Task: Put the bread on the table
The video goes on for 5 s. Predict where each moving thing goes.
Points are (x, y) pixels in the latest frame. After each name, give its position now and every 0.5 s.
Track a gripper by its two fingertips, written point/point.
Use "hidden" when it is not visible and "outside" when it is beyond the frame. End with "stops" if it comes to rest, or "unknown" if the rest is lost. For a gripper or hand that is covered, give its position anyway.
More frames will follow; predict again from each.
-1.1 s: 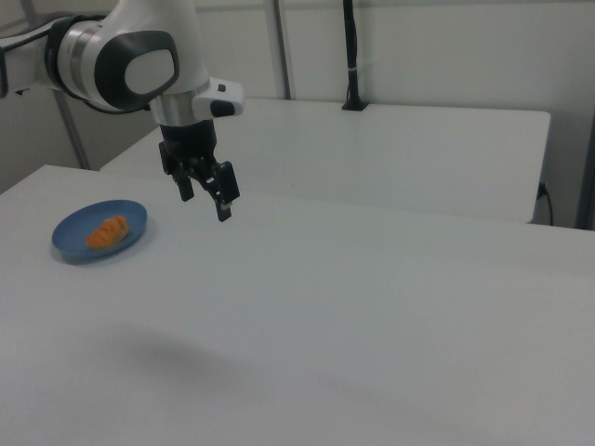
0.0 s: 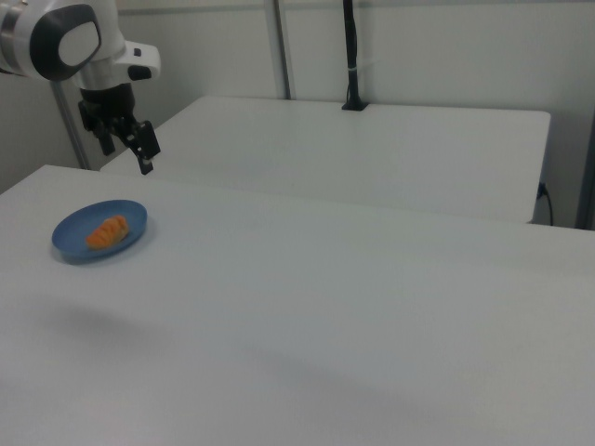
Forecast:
golden bread roll: (108, 232) (108, 232) (108, 232) (108, 232) (107, 232) (106, 232) (115, 219) (136, 189) (200, 195) (292, 234) (352, 330)
gripper: (149, 174)/(115, 157) (127, 177)/(100, 158) (118, 213)/(91, 199) (118, 230)/(92, 218) (115, 233)/(97, 226) (113, 235)/(102, 232) (111, 232)/(108, 231) (128, 184)/(125, 183) (187, 176)/(184, 175) (301, 231)/(296, 230) (371, 332)/(366, 331)

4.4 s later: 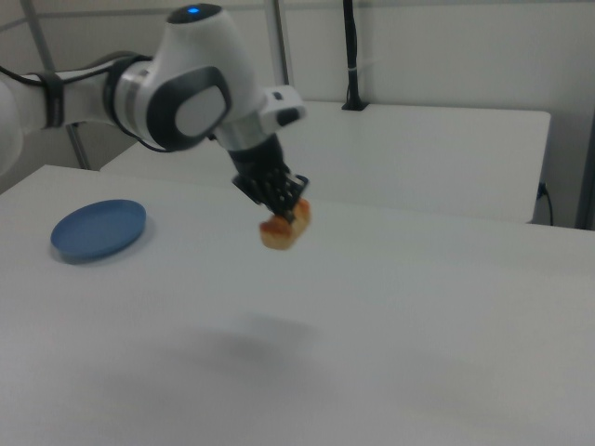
golden bread roll: (285, 224) (346, 320) (406, 415) (424, 422) (440, 428) stops
gripper: (290, 222)/(285, 222) (368, 322)/(362, 321) (411, 410)/(406, 408) (436, 432)/(430, 430) (448, 429)/(443, 427) (467, 431)/(430, 423) (477, 428)/(418, 417) (463, 402)/(408, 381) (318, 251)/(276, 229) (187, 193)/(147, 176) (188, 192)/(148, 175)

